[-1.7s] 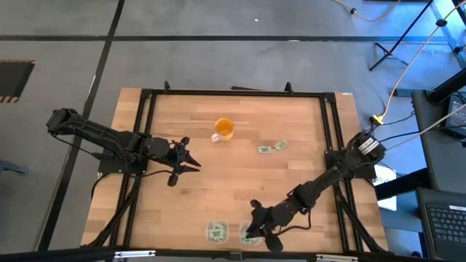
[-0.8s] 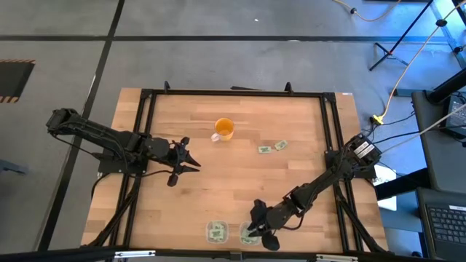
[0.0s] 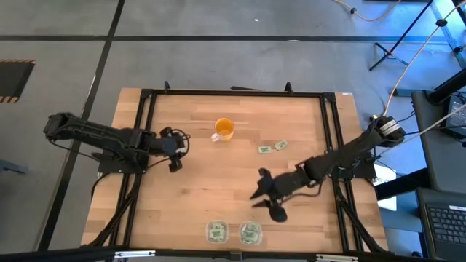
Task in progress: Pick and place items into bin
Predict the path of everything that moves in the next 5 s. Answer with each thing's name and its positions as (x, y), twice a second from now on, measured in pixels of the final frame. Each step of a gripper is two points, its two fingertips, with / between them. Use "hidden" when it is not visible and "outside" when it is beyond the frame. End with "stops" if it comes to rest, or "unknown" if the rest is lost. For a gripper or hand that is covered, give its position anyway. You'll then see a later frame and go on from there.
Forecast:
green tea packet 3: (178, 152) hidden hidden hidden hidden hidden (205, 199) (212, 232) stops
robot's left gripper: (185, 148)/(186, 154) (182, 146)/(184, 152) (182, 150)/(184, 157) (183, 153)/(184, 159) (184, 154)/(184, 156) (192, 167)/(192, 167) (205, 200)/(204, 200) (210, 233)/(210, 233) (214, 232)/(214, 232) (214, 229)/(212, 232) (207, 200)/(206, 204)
robot's right gripper: (252, 208)/(250, 201) (251, 196)/(250, 189) (252, 195)/(251, 188) (252, 193)/(251, 187) (252, 193)/(251, 187) (252, 193)/(251, 187) (252, 193)/(251, 186) (251, 192)/(250, 185) (251, 192)/(250, 185) (251, 192)/(250, 185) (257, 166)/(259, 160)

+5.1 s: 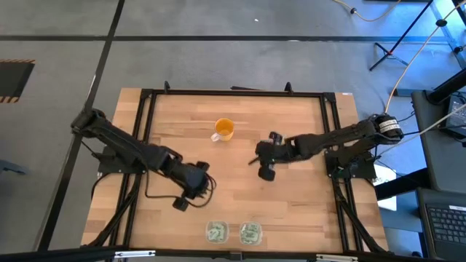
robot's left gripper: (206, 195)/(204, 198) (199, 177)/(197, 181) (197, 174)/(196, 177) (197, 173)/(196, 176) (197, 173)/(196, 176) (197, 172)/(196, 175) stops
robot's right gripper: (257, 160)/(259, 154) (259, 155)/(260, 149) (260, 153)/(261, 147) (261, 148)/(262, 146) (259, 157)/(259, 156) (252, 214)/(252, 213) (248, 232)/(248, 231) (250, 234)/(250, 233) (249, 232)/(248, 230) (253, 226)/(252, 222) (267, 172)/(269, 168)

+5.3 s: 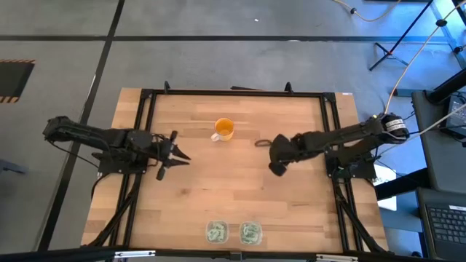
green tea packet 2: hidden hidden hidden hidden hidden hidden hidden (261, 156) (250, 202) (251, 231) (251, 238)
robot's left gripper: (191, 160)/(190, 164) (176, 144)/(176, 147) (176, 140)/(176, 143) (176, 141)/(176, 144) (176, 142)/(176, 146) (176, 142)/(176, 146) (176, 142)/(176, 146) (176, 144)/(176, 147) (177, 142)/(176, 146) (181, 145)/(181, 148) (181, 145)/(181, 149)
robot's right gripper: (279, 157)/(282, 154) (287, 146)/(290, 145) (284, 143)/(287, 142) (285, 143)/(288, 142) (284, 145)/(287, 144) (284, 146)/(287, 146) (287, 146)/(288, 146) (268, 152)/(268, 152) (254, 195)/(254, 195) (254, 227)/(254, 227) (254, 233)/(254, 233)

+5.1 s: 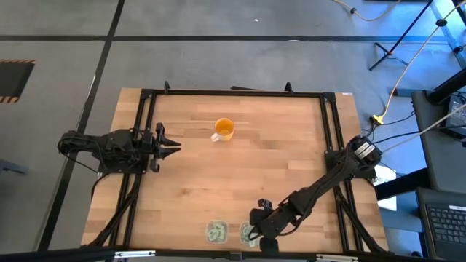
green tea packet 1: (249, 233) (251, 230) (253, 224) (255, 215) (256, 210) stops
green tea packet 2: (251, 239) (252, 235) (254, 227) (256, 217) (258, 211) stops
green tea packet 4: (249, 235) (251, 232) (253, 226) (255, 217) (256, 211) stops
clear plastic container: (250, 233) (253, 230) (254, 224) (256, 215) (257, 210) stops
robot's left gripper: (181, 145)/(181, 149) (182, 146)/(181, 149) (182, 147)/(182, 150) (180, 147)/(180, 150) (179, 143)/(179, 146) (179, 133)/(179, 137) (178, 126)/(179, 129) stops
robot's right gripper: (254, 233)/(253, 232) (254, 231)/(254, 227) (249, 213)/(249, 206) (254, 172)/(254, 165) (276, 151)/(276, 145) (292, 144)/(292, 138) (300, 142)/(300, 136) (293, 142)/(294, 137) stops

